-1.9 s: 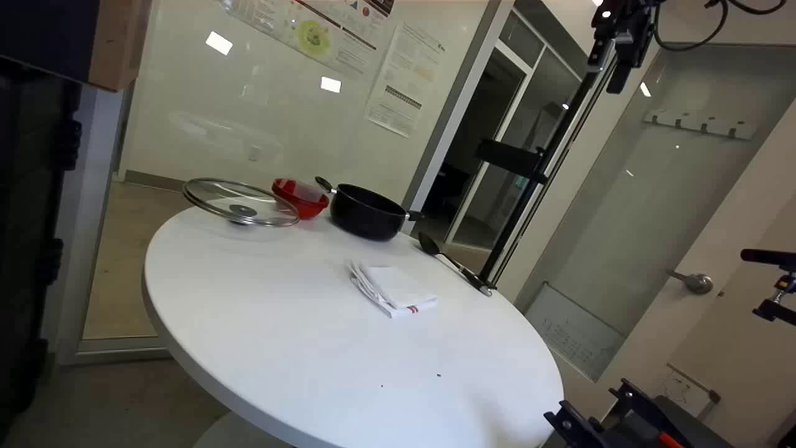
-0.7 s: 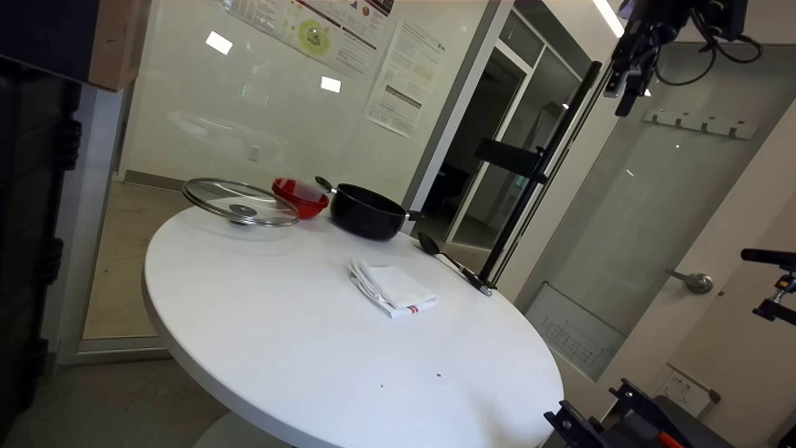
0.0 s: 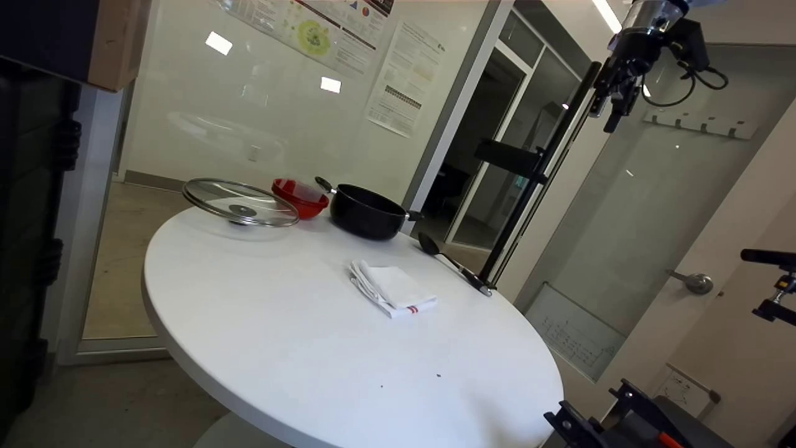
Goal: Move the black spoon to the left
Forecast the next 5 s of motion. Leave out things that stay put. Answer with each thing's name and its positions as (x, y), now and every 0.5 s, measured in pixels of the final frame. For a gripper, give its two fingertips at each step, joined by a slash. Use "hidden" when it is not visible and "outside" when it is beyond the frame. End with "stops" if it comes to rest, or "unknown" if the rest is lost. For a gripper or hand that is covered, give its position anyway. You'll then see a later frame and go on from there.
gripper: (609, 132)/(594, 119) (594, 156)/(576, 149) (571, 183)/(554, 180) (563, 186)/(546, 184) (542, 210)/(526, 209) (534, 220)/(520, 224) (528, 234)/(513, 238) (527, 247)/(513, 252) (522, 255)/(507, 260) (518, 261)/(503, 267) (514, 275)/(500, 282)

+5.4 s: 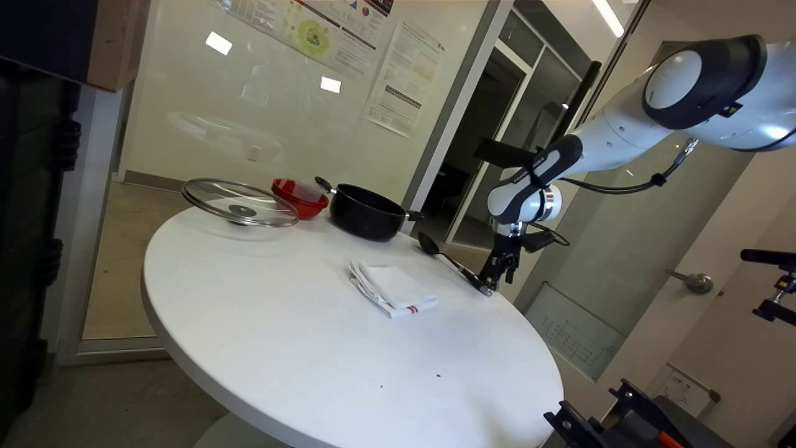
black spoon: (455, 264) (455, 264) (455, 264) (455, 264) (455, 264) (455, 263) (454, 260) (452, 254) (448, 245) (446, 237) (448, 225)
gripper: (509, 283)/(496, 291) (501, 274)/(486, 282) (499, 270)/(484, 279) (497, 275)/(482, 284) (495, 279)/(480, 289) (487, 286)/(480, 290) (486, 285)/(480, 289) (483, 274)/(476, 278) (476, 264)/(469, 267) (476, 258)/(468, 261) (480, 248)/(471, 250)

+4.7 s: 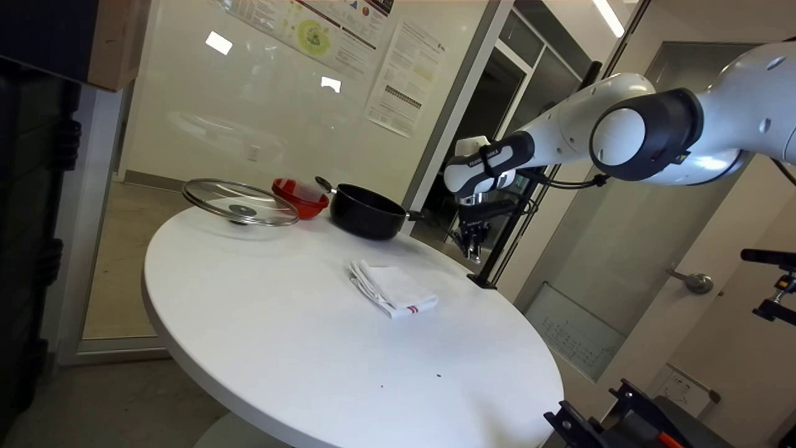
black spoon: (446, 234) (449, 220) (441, 204) (428, 197) (434, 202) (443, 206) (444, 207) (444, 214) (440, 204) (435, 193) (444, 203)
gripper: (477, 255)/(469, 258) (479, 243)/(471, 245) (467, 223)/(459, 226) (459, 214)/(452, 217) (473, 211)/(468, 215) (486, 211)/(481, 214) (485, 211)/(479, 215) (485, 217)/(479, 220) (482, 217)/(476, 221) (475, 200)/(469, 204) (487, 199)/(481, 203)

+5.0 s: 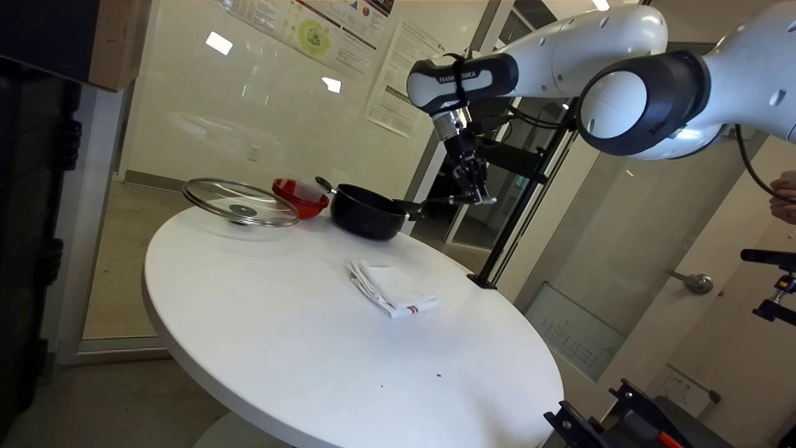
black spoon: (444, 203) (447, 205) (422, 197) (386, 195) (375, 214) (381, 235) (389, 250) (392, 259) stops
gripper: (487, 199)/(481, 203) (492, 199)/(486, 204) (463, 195)/(457, 201) (426, 193)/(420, 199) (419, 215)/(412, 221) (425, 239)/(419, 245) (435, 260)/(429, 267) (433, 274)/(424, 284) (430, 263)/(414, 280) (422, 219)/(413, 235) (424, 205)/(406, 213)

